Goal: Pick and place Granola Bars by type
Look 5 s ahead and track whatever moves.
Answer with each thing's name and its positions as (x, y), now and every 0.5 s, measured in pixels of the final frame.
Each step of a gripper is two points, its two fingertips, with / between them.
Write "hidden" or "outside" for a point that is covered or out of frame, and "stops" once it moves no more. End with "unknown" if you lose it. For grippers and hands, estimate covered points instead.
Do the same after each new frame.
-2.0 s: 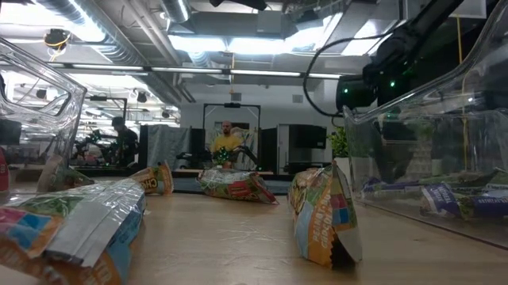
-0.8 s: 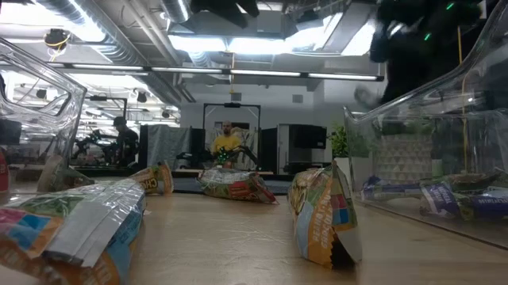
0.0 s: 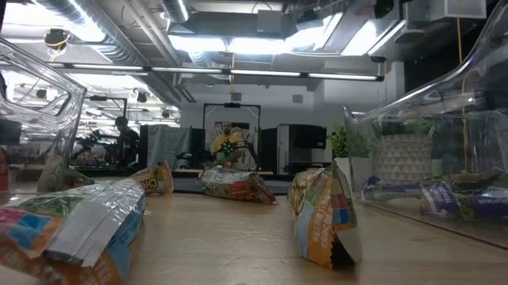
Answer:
red granola bar: hidden hidden hidden hidden hidden hidden hidden (8, 16) hidden (2, 180) (2, 184)
robot's left gripper: outside outside outside outside outside outside outside outside outside outside (60, 14)/outside

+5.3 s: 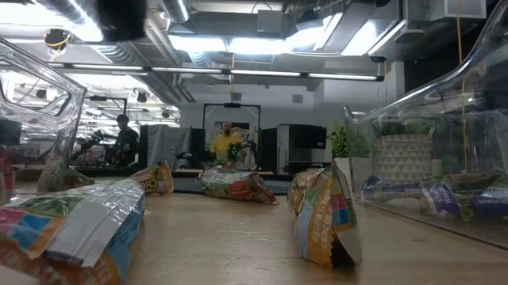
wrapped granola bar: (230, 178) (230, 178) (230, 178) (230, 178) (229, 177) (230, 159) (242, 81) (254, 3) hidden hidden hidden
robot's left gripper: (141, 34)/(138, 5) (218, 92)/(217, 76) (221, 144)/(217, 134) (231, 173)/(221, 174) (227, 177)/(220, 176) (221, 178)/(219, 178) (251, 122)/(251, 122) outside outside outside outside
robot's right gripper: outside outside outside outside outside outside outside outside/(348, 6) outside outside/(345, 2) outside

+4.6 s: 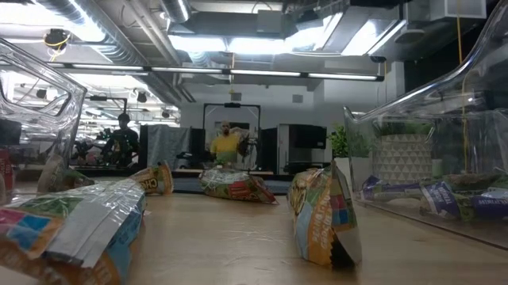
orange and green granola bar: (110, 180) (110, 180) (110, 180) (110, 180) (110, 180) (110, 180) (110, 180) (107, 180) (102, 180) (98, 181) (107, 174)
robot's left gripper: outside outside outside outside outside outside outside (192, 74)/(193, 66) (163, 145)/(162, 137) (135, 186)/(129, 186) (129, 184)/(129, 184)
robot's right gripper: outside/(349, 2) outside (362, 4)/(358, 10) (362, 4)/(358, 10) (362, 3)/(358, 10) (362, 3)/(358, 9) (362, 3)/(357, 9) (362, 4)/(358, 10) (368, 14)/(362, 19) stops

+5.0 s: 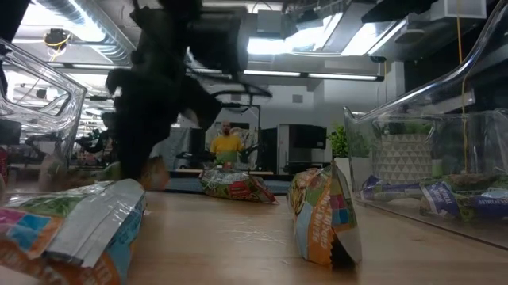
orange and green granola bar: (107, 174) (198, 67) hidden hidden hidden hidden hidden hidden hidden (393, 5) hidden
robot's left gripper: (129, 184)/(129, 184) (219, 68)/(219, 67) outside outside outside outside outside outside outside outside outside
robot's right gripper: (368, 15)/(362, 20) (368, 15)/(362, 20) (368, 14)/(362, 19) outside outside outside outside outside outside outside (469, 18)/(467, 20)

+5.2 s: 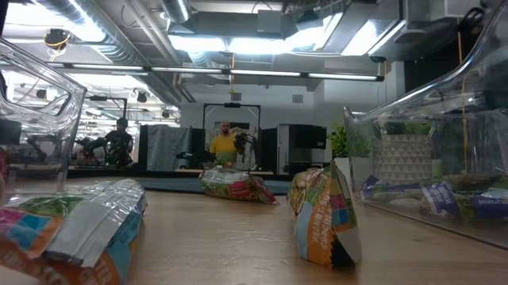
red and green granola bar: (237, 186) (237, 186) (237, 186) (237, 186) (237, 186) (237, 186) (237, 186) (237, 186) (237, 186) (233, 184) (230, 138)
robot's left gripper: outside (267, 9)/outside (270, 33)/(275, 24) (271, 34)/(275, 25) (269, 36)/(273, 27) (254, 35)/(252, 22) (221, 124)/(203, 111) (234, 155)/(215, 150) (269, 154)/(250, 146) (243, 191)/(217, 188) (238, 198)/(225, 200)
robot's right gripper: outside outside outside outside outside outside outside outside/(506, 32) outside/(506, 37) stops

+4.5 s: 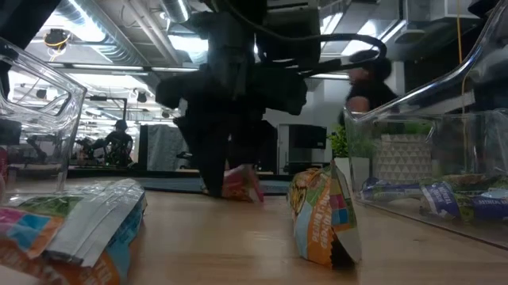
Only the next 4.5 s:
red and green granola bar: (233, 184) (230, 138) (227, 91) hidden hidden hidden hidden hidden hidden hidden
robot's left gripper: (243, 191)/(217, 188) (238, 198)/(225, 200) (221, 135)/(220, 134) (251, 33)/(251, 32) outside outside outside outside outside outside
robot's right gripper: outside/(506, 40) outside/(506, 40) outside/(501, 39) outside/(488, 37) (478, 36)/(464, 41) (431, 36)/(421, 40) (398, 36)/(391, 38) (390, 36)/(383, 39) (385, 34)/(378, 37) (386, 33)/(379, 37)

